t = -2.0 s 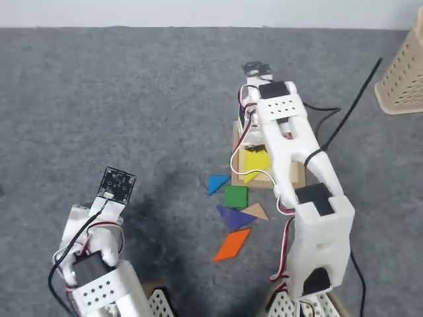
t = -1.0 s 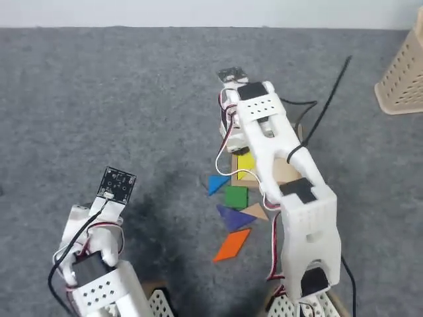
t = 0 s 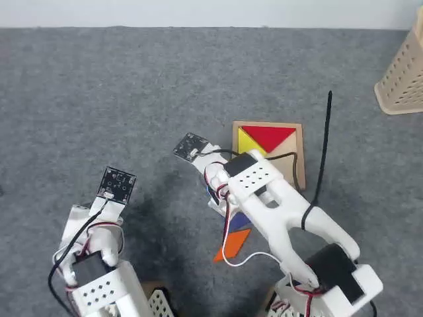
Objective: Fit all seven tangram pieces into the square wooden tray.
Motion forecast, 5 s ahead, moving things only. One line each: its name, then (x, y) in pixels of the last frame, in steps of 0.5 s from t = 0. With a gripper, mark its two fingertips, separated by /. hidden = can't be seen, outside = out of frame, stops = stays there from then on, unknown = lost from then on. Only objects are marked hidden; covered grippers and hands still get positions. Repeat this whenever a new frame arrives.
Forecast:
orange parallelogram: (232, 245) (232, 245) (232, 245) (232, 245) (232, 245) hidden hidden hidden (225, 245) (224, 242) (223, 240)
right gripper: (223, 205)/(234, 192) (224, 207)/(235, 194) (228, 215)/(239, 201) (235, 232)/(241, 216) (237, 247)/(237, 230) (238, 250)/(232, 234) (239, 253)/(228, 237) (239, 252)/(228, 238) (230, 252)/(225, 238) (229, 250)/(224, 235) (227, 247)/(223, 233)

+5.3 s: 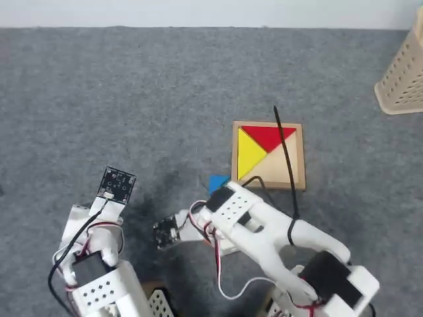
orange parallelogram: (223, 238) (258, 186) (282, 151) (289, 142) (291, 137) (291, 138) (291, 145) (288, 151) (283, 153) (284, 153) (287, 150)
right gripper: (227, 246)/(223, 231) (255, 187)/(263, 180) (275, 148)/(290, 145) (282, 139)/(297, 137) (285, 127)/(299, 126) (284, 129)/(299, 127) (285, 136)/(299, 134) (282, 141)/(296, 139) (279, 140)/(293, 138) (282, 139)/(296, 137) (283, 144)/(297, 141)

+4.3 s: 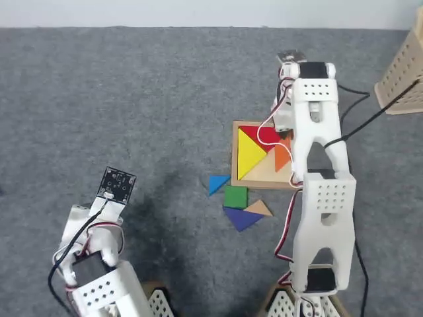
orange parallelogram: (283, 154) (286, 151) (288, 148) stops
tan small triangle: (258, 209) (258, 209) (258, 209) hidden hidden hidden hidden (237, 207) (237, 207) (237, 207) hidden
green square: (236, 197) (236, 197) (236, 197) (236, 197) (236, 197) (236, 197) (231, 197) (217, 192) (217, 192) (217, 192) hidden
light blue small triangle: (216, 182) (216, 182) (216, 182) (216, 182) (216, 182) (216, 182) (215, 181) (209, 175) (209, 175) (209, 175) hidden
left gripper: (106, 230)/(114, 232) (106, 230)/(114, 232) (106, 230)/(114, 232) (106, 230)/(114, 232) (106, 230)/(114, 232) (106, 230)/(114, 232) (106, 230)/(114, 232) (106, 230)/(114, 232) (111, 222)/(119, 227) (143, 193)/(156, 208) (210, 193)/(220, 213)
right gripper: (282, 137)/(296, 135) (283, 142)/(297, 139) (283, 147)/(297, 144) (276, 164)/(290, 159) (264, 190)/(277, 182) (254, 212)/(266, 201) (251, 218)/(260, 204) (249, 213)/(259, 199) (256, 216)/(265, 204) (311, 230)/(324, 222) (317, 235)/(330, 230)

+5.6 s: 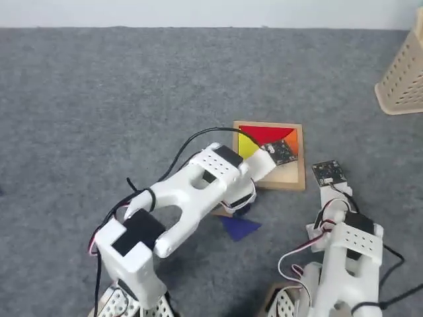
tan small triangle: (223, 210) hidden hidden hidden (223, 196) hidden hidden hidden hidden hidden hidden
left gripper: (225, 193)/(237, 213) (220, 192)/(233, 212) (220, 195)/(232, 215) (219, 192)/(231, 210) (206, 198)/(217, 219) (211, 194)/(219, 212) (220, 178)/(228, 193) (246, 155)/(257, 167) (266, 146)/(278, 157) (269, 146)/(281, 158) (269, 146)/(281, 157)
right gripper: (318, 236)/(332, 232) (318, 236)/(332, 232) (318, 236)/(332, 232) (318, 236)/(332, 232) (318, 236)/(332, 232) (318, 236)/(332, 232) (318, 236)/(332, 232) (322, 233)/(336, 230) (328, 230)/(342, 229) stops

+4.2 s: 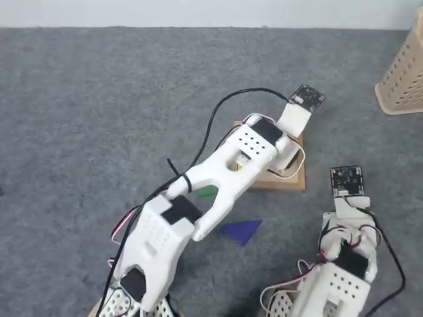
left gripper: (269, 147)/(281, 158) (269, 146)/(281, 158) (269, 146)/(281, 157) (270, 146)/(282, 157) (269, 148)/(282, 160) (236, 135)/(249, 147) (194, 119)/(209, 129) (152, 104)/(169, 111) (128, 134)/(144, 138) (107, 175)/(122, 177) (91, 208)/(104, 208)
right gripper: (330, 229)/(344, 228) (330, 230)/(344, 229) (330, 230)/(344, 229) (330, 230)/(344, 230) (330, 230)/(344, 230) (328, 230)/(342, 229) (327, 230)/(341, 229) (325, 230)/(339, 228) (297, 222)/(312, 217) (263, 213)/(278, 204) (228, 201)/(245, 189)

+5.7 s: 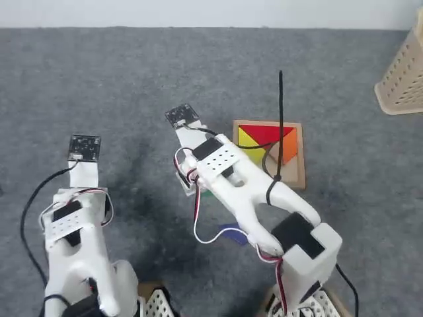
right gripper: (193, 188)/(217, 176) (193, 189)/(217, 176) (189, 193)/(211, 181) (191, 193)/(212, 181) (197, 191)/(217, 179) (216, 193)/(232, 178) (253, 187)/(268, 174) (263, 185)/(278, 172) (264, 184)/(278, 170) (266, 181)/(279, 167) (225, 182)/(238, 168)

